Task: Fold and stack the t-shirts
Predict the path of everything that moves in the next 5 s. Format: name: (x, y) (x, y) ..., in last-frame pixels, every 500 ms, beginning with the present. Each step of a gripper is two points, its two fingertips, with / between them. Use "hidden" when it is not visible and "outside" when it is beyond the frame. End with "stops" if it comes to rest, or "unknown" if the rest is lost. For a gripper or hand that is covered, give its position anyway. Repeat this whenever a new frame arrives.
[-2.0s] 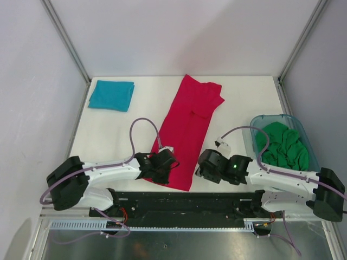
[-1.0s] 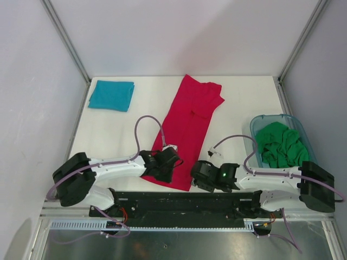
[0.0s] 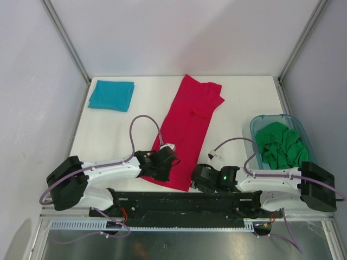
robot's left gripper: (168, 179)/(168, 179) (165, 181)/(165, 181) (165, 181)/(165, 181) (165, 181)/(165, 181) (165, 181)/(165, 181) (163, 178)/(168, 179) (143, 169)/(147, 168) (144, 178)/(148, 177) (148, 178)/(152, 177) (148, 181)/(152, 180) (155, 184)/(155, 184)
robot's right gripper: (192, 186)/(201, 189) (188, 186)/(196, 190) (184, 188)/(191, 191) (183, 188)/(188, 190) (183, 188)/(186, 190) (186, 189)/(186, 189) (195, 189)/(195, 189) (197, 191)/(197, 191) (197, 191)/(197, 191) (197, 191)/(197, 191) (201, 192)/(201, 192)

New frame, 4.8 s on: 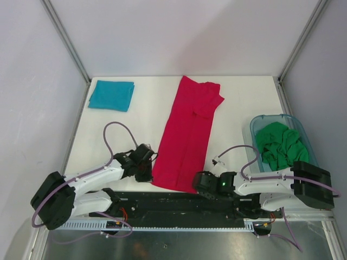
red t-shirt: (188, 135) (190, 131) (192, 127) (193, 123) (193, 122) (193, 120) (192, 120) stops
robot's left gripper: (152, 181)/(152, 181) (160, 191)/(160, 191) (171, 159)/(171, 159) (178, 132)/(178, 132) (175, 125)/(175, 125) (173, 122)/(173, 122) (171, 119)/(177, 118) (172, 117)/(173, 117) (176, 120)/(176, 120) (174, 117)/(174, 117) (166, 122)/(169, 122)
robot's right gripper: (198, 191)/(198, 191) (208, 197)/(208, 197) (211, 163)/(211, 163) (213, 137)/(213, 137) (212, 129)/(212, 129) (213, 126)/(213, 126) (211, 123)/(215, 126) (207, 120)/(209, 121) (210, 122)/(210, 122) stops

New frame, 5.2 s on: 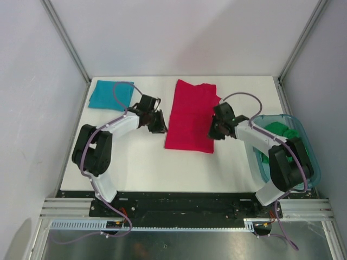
red t-shirt: (192, 117) (192, 117) (192, 117) (192, 117) (192, 117) (192, 117) (192, 118) (192, 124) (192, 135) (195, 130) (195, 125)
robot's left gripper: (165, 132)/(168, 131) (164, 144)/(167, 143) (164, 146)/(167, 145) (163, 147)/(167, 146) (163, 148)/(167, 147) (164, 149)/(168, 148) (168, 148)/(168, 148) (168, 158)/(168, 158) (167, 171)/(167, 171) (170, 151)/(170, 151) (172, 116)/(172, 116)
robot's right gripper: (208, 137)/(209, 137) (212, 154)/(212, 154) (211, 149)/(215, 151) (211, 151)/(215, 153) (211, 150)/(213, 151) (212, 151)/(212, 151) (211, 150)/(211, 150) (212, 158)/(212, 158) (216, 170)/(216, 170) (221, 155)/(221, 155) (222, 125)/(222, 125)

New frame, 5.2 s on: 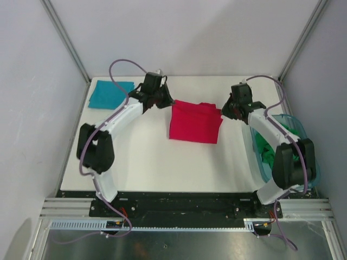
red t-shirt: (195, 122) (195, 115) (193, 113) (190, 119) (186, 126) (183, 133) (182, 134) (181, 133) (181, 132) stops
robot's left gripper: (174, 103)/(174, 103) (175, 99)/(175, 99) (170, 104)/(170, 104) (167, 115)/(167, 115) (163, 129)/(163, 129) (155, 121)/(158, 120) (150, 117)/(154, 115) (160, 125)/(160, 125) (159, 118)/(159, 118) stops
robot's right gripper: (222, 113)/(222, 113) (217, 102)/(217, 102) (211, 99)/(211, 99) (211, 116)/(211, 116) (215, 128)/(215, 128) (205, 115)/(213, 119) (201, 111)/(203, 111) (194, 113)/(194, 113) (193, 112)/(193, 112) (194, 105)/(194, 105) (193, 116)/(193, 116)

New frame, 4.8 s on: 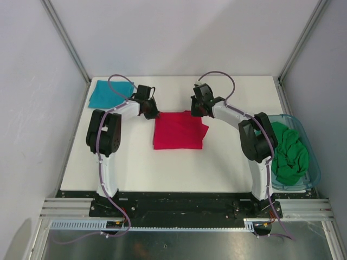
red t-shirt: (179, 131) (179, 129) (179, 128) (179, 128) (179, 128) (179, 128) (179, 128) (179, 128) (180, 129) (184, 131) (192, 136)
folded teal t-shirt: (112, 95) (112, 95) (112, 95) (112, 95) (112, 95) (112, 95) (112, 95) (112, 95) (112, 96) (117, 100) (126, 108)
robot's left gripper: (159, 117)/(159, 117) (159, 116)/(159, 116) (160, 116)/(160, 116) (156, 113)/(159, 112) (127, 102)/(131, 101) (124, 101)/(128, 101) (125, 107)/(128, 107) (126, 108)/(126, 108) (126, 108)/(126, 108) (131, 114)/(131, 114) (146, 122)/(146, 122)
robot's right gripper: (192, 115)/(192, 115) (197, 114)/(197, 114) (202, 111)/(202, 112) (203, 114)/(208, 116) (200, 137)/(206, 138) (202, 135)/(208, 137) (204, 137)/(210, 139) (200, 138)/(208, 140) (199, 140)/(200, 140) (206, 145)/(206, 145) (220, 155)/(220, 155)

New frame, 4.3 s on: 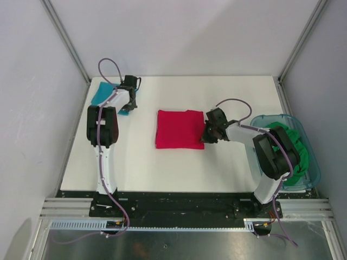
red t-shirt: (181, 129) (189, 134) (197, 139) (202, 142) (202, 142) (202, 142) (202, 142) (202, 142) (202, 142) (202, 142) (201, 138)
folded teal t-shirt: (114, 98) (123, 105) (132, 112) (138, 117) stops
robot's left gripper: (128, 111)/(128, 111) (141, 120)/(141, 120) (151, 129)/(151, 129) (156, 130)/(157, 130) (158, 124)/(166, 124) (165, 151)/(173, 150) (173, 154)/(181, 153) (176, 158)/(181, 157) (178, 154)/(178, 154) (179, 149)/(179, 149) (181, 144)/(181, 144)
robot's right gripper: (202, 141)/(202, 141) (216, 153)/(216, 153) (222, 154)/(224, 155) (223, 141)/(234, 145) (219, 127)/(230, 130) (218, 127)/(226, 129) (217, 126)/(223, 128) (217, 126)/(222, 128) (219, 128)/(219, 128) (217, 127)/(217, 127) (216, 122)/(216, 122)

